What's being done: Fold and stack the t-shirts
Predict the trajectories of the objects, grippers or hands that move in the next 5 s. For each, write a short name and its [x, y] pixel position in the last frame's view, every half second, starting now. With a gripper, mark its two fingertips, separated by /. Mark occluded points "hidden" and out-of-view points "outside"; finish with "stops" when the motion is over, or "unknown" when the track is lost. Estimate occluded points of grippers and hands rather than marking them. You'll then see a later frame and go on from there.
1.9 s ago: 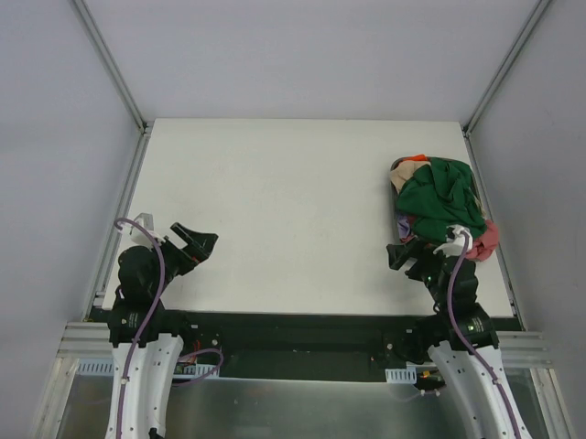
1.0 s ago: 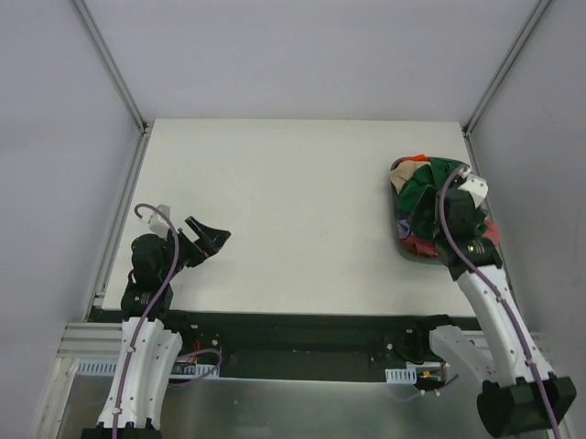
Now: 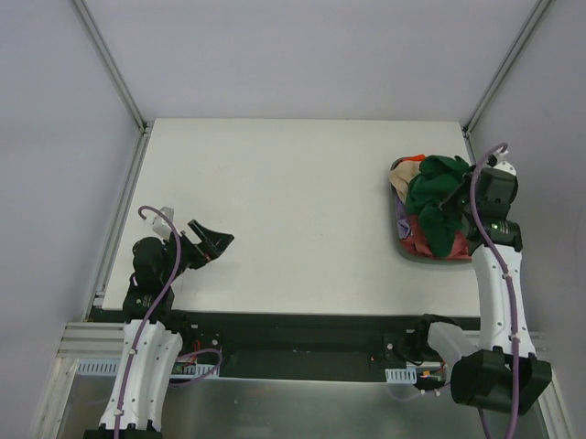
green t-shirt: [439, 199] [348, 202] [285, 210] [311, 220] [314, 219] [316, 219] [300, 228] [288, 233] [284, 234] [273, 237] [274, 231]
robot's left gripper: [212, 244]/[231, 234] [215, 244]/[233, 235] [213, 244]/[232, 235] [211, 251]/[230, 236] [236, 227]/[254, 213] [258, 215]/[258, 215] [225, 238]/[226, 238] [210, 254]/[211, 253] [208, 255]/[209, 254] [180, 212]/[181, 212] [147, 180]/[147, 180]
robot's right gripper: [444, 198]/[444, 198] [363, 165]/[363, 165] [301, 171]/[302, 170] [350, 219]/[379, 216] [355, 250]/[382, 250] [361, 266]/[389, 268] [352, 268]/[380, 271] [352, 243]/[380, 250] [337, 247]/[337, 247] [360, 202]/[360, 202] [388, 171]/[388, 171]

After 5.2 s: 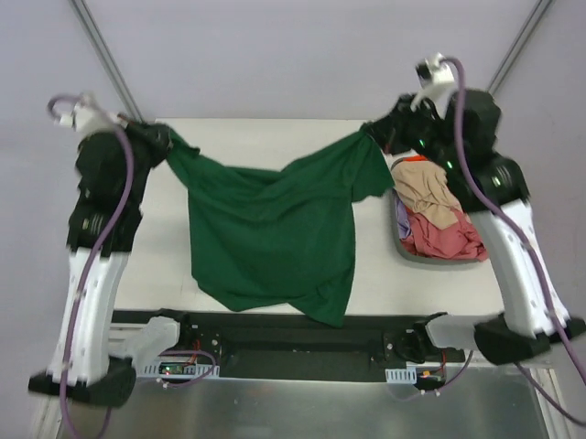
green t-shirt: [275, 229] [270, 132] [280, 199] [288, 220] [288, 220] [286, 219] [283, 222] [278, 226] stops
robot's left gripper: [164, 125]/[164, 124] [139, 60]/[140, 59] [174, 258]/[194, 235] [196, 245]/[217, 222] [217, 248]/[237, 228] [208, 245]/[225, 222] [201, 245]/[219, 222] [185, 247]/[204, 222] [202, 259]/[219, 236] [205, 252]/[221, 228] [192, 252]/[210, 228]
robot's right gripper: [367, 126]/[367, 126] [372, 88]/[372, 88] [353, 247]/[360, 247] [343, 248]/[367, 248] [329, 238]/[356, 235] [375, 256]/[377, 257] [372, 252]/[400, 261] [344, 261]/[369, 264] [342, 262]/[365, 270] [360, 283]/[379, 297] [347, 258]/[373, 264]

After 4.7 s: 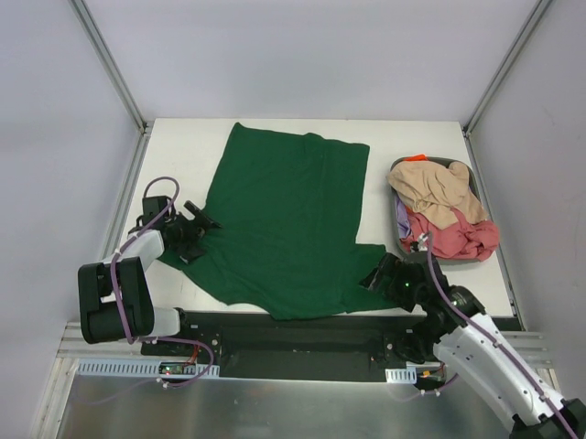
green t-shirt: [280, 229] [276, 228] [266, 225] [266, 229] [266, 230] [267, 229] [272, 221] [276, 212] stops
robot's left gripper: [203, 250]/[219, 226] [188, 254]/[206, 230] [182, 226]/[200, 202] [215, 166]/[232, 147] [199, 169]/[224, 152] [201, 203]/[226, 188] [200, 186]/[224, 171] [212, 163]/[234, 147] [213, 157]/[234, 141] [184, 174]/[210, 156] [197, 286]/[222, 265]
robot's right gripper: [362, 284]/[385, 297] [323, 214]/[350, 215] [312, 218]/[337, 219] [284, 297]/[308, 286] [307, 220]/[334, 216] [306, 201]/[330, 197] [331, 194]/[355, 198] [338, 189]/[362, 195] [340, 182]/[364, 187] [344, 203]/[374, 200] [366, 241]/[396, 245]

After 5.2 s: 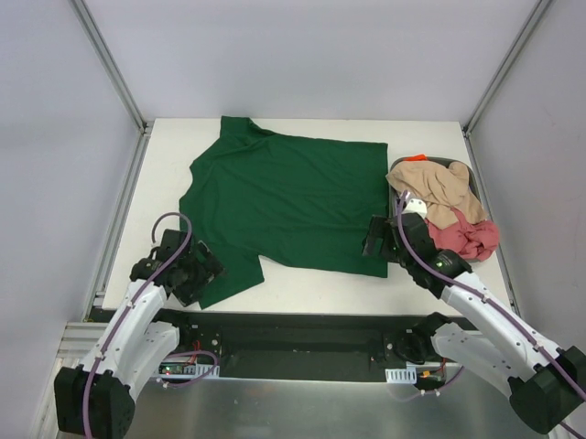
green t-shirt: [277, 208] [277, 208] [277, 208] [277, 208] [277, 208] [277, 208] [277, 208] [279, 211] [280, 221] [278, 227] [281, 222]
robot's left gripper: [202, 295]/[226, 273] [195, 305]/[214, 287] [198, 301]/[208, 291] [209, 290]/[209, 289] [214, 281]/[214, 281] [215, 285]/[216, 285] [215, 283]/[215, 283] [210, 288]/[210, 287] [200, 292]/[200, 291] [197, 297]/[197, 296] [207, 254]/[207, 254]
robot's right gripper: [365, 242]/[395, 246] [365, 246]/[395, 249] [365, 248]/[395, 251] [370, 245]/[400, 250] [373, 258]/[400, 269] [379, 274]/[395, 281] [380, 269]/[388, 273] [384, 280]/[384, 280] [383, 298]/[383, 298] [379, 307]/[379, 307] [380, 285]/[380, 285]

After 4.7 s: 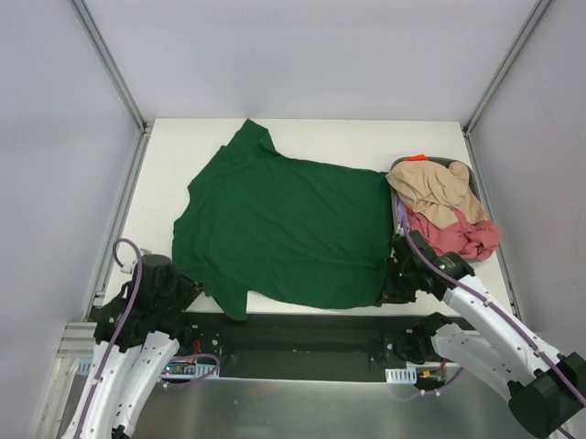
green t-shirt: [278, 228] [283, 218] [286, 212] [286, 211] [287, 210] [287, 209] [289, 208] [289, 208] [289, 208] [289, 208] [277, 220]
robot's left gripper: [203, 285]/[204, 284] [213, 235]/[214, 235] [219, 204]/[219, 203] [207, 207]/[208, 206] [209, 202]/[210, 202] [224, 175]/[224, 175] [232, 167]/[233, 167] [238, 169]/[239, 169] [223, 179]/[250, 168] [204, 219]/[229, 203] [189, 252]/[210, 230]
robot's right gripper: [380, 300]/[380, 300] [382, 277]/[382, 277] [379, 276]/[379, 276] [382, 302]/[382, 302] [387, 291]/[387, 291] [392, 269]/[392, 269] [395, 254]/[395, 254] [395, 245]/[396, 246] [383, 233]/[410, 245] [352, 263]/[379, 269] [355, 260]/[380, 270]

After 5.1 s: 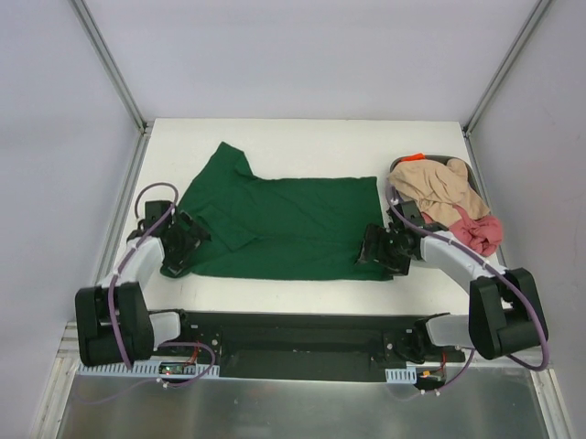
green t-shirt: [273, 224] [277, 233] [277, 233] [278, 233] [279, 232] [284, 228] [287, 226] stops
robot's left gripper: [187, 264]/[208, 240] [179, 268]/[199, 242] [225, 269]/[252, 253] [232, 261]/[255, 244] [231, 258]/[251, 243] [240, 239]/[259, 225] [257, 215]/[274, 203] [257, 212]/[276, 200] [241, 238]/[252, 231] [242, 237]/[247, 234] [246, 228]/[247, 227]
robot's right gripper: [357, 263]/[383, 273] [361, 263]/[388, 267] [350, 265]/[373, 266] [348, 268]/[371, 270] stops

